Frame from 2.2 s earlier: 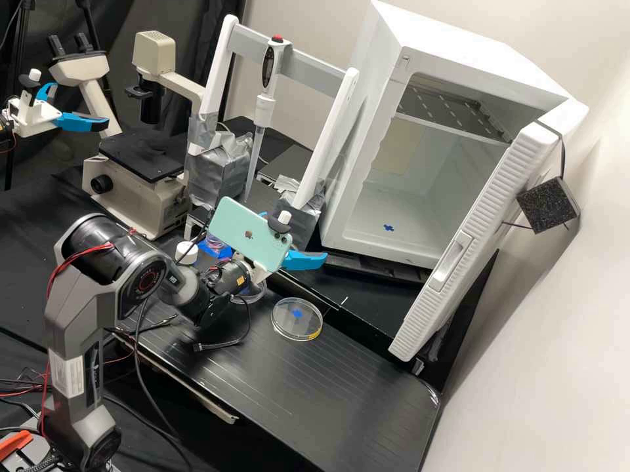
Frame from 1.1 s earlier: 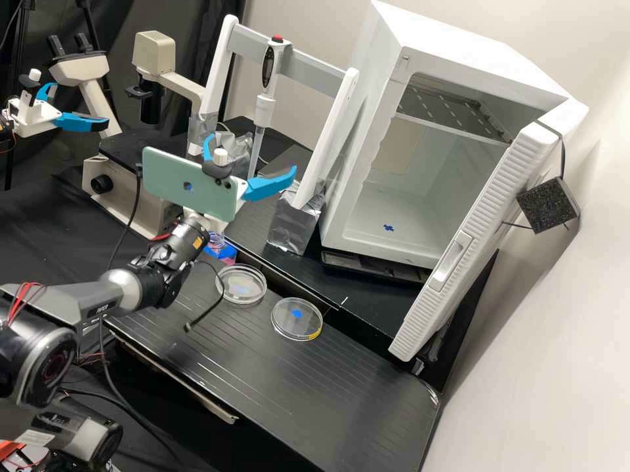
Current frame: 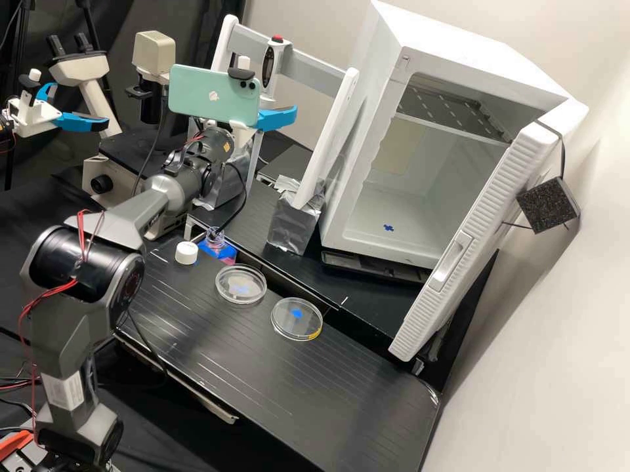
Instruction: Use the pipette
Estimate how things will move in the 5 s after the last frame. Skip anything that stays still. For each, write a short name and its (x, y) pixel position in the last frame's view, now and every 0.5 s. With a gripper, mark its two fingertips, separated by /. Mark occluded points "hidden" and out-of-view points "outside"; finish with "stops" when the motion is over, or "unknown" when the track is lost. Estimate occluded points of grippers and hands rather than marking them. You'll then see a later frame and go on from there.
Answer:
robot's right gripper: (268, 103)/(249, 98) (282, 112)/(264, 106) (283, 112)/(264, 105) (283, 112)/(264, 105) (279, 104)/(261, 99) (278, 104)/(259, 98) (277, 101)/(258, 95) (280, 101)/(261, 95) (282, 91)/(263, 84) (302, 84)/(283, 74) (287, 105)/(268, 94)

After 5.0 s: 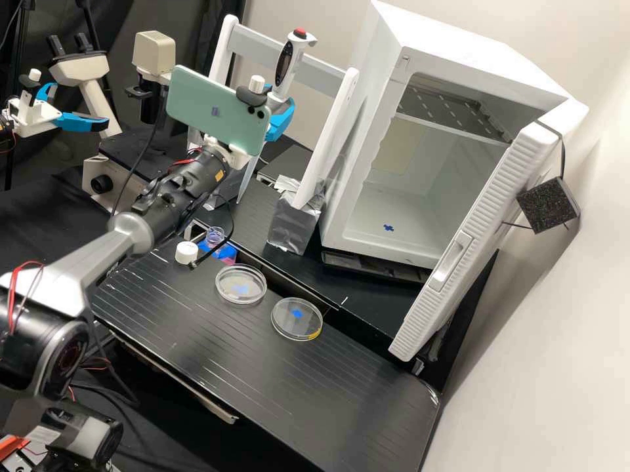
white pipette with red button: (273, 112) (263, 123) (253, 135) (243, 143) (237, 144) (239, 149) (235, 157) (223, 186) (227, 195) (230, 183) (235, 164)
robot's right gripper: (287, 105)/(268, 94) (258, 112)/(237, 100) (256, 128)/(237, 117) (258, 138)/(240, 128) (249, 137)/(230, 127) (254, 142)/(235, 131) (248, 150)/(230, 141) (235, 182)/(218, 173) (237, 195)/(220, 186) (241, 182)/(224, 172) (247, 159)/(228, 147)

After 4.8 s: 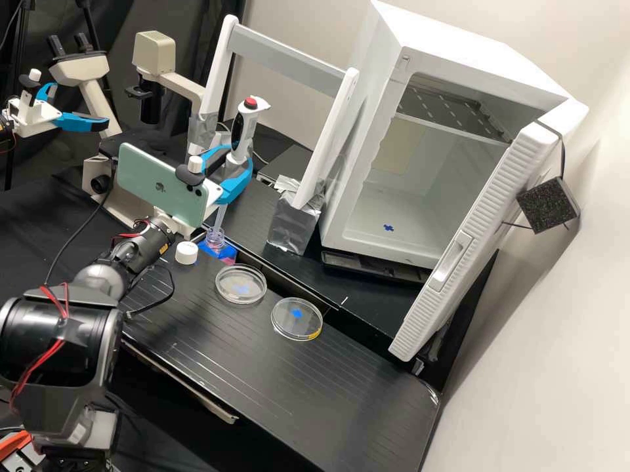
white pipette with red button: (233, 169) (237, 155) (267, 172) (275, 207) (273, 218) (272, 219) (269, 186) (266, 145) (263, 105) (260, 107) (253, 107)
robot's right gripper: (246, 167)/(228, 156) (249, 152)/(230, 140) (279, 167)/(261, 150) (291, 206)/(271, 189) (288, 223)/(269, 206) (286, 225)/(268, 208) (266, 144)/(243, 132) (247, 85)/(225, 80) (272, 84)/(252, 78) (280, 91)/(261, 83) (262, 90)/(243, 83)

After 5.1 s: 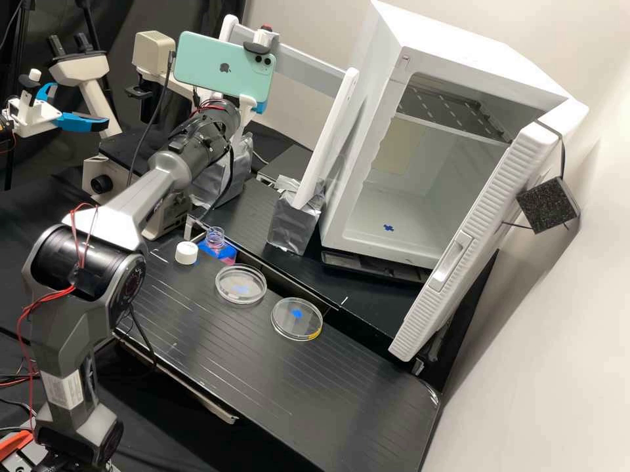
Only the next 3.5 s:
white pipette with red button: (251, 106) (259, 108) (260, 112) (265, 114) (272, 117) stops
robot's right gripper: (262, 90)/(243, 83) (275, 92)/(256, 85) (274, 96)/(255, 89) (278, 101)/(259, 93) (312, 119)/(242, 90) (303, 115)/(232, 87) (307, 132)/(233, 89) (304, 186)/(233, 136)

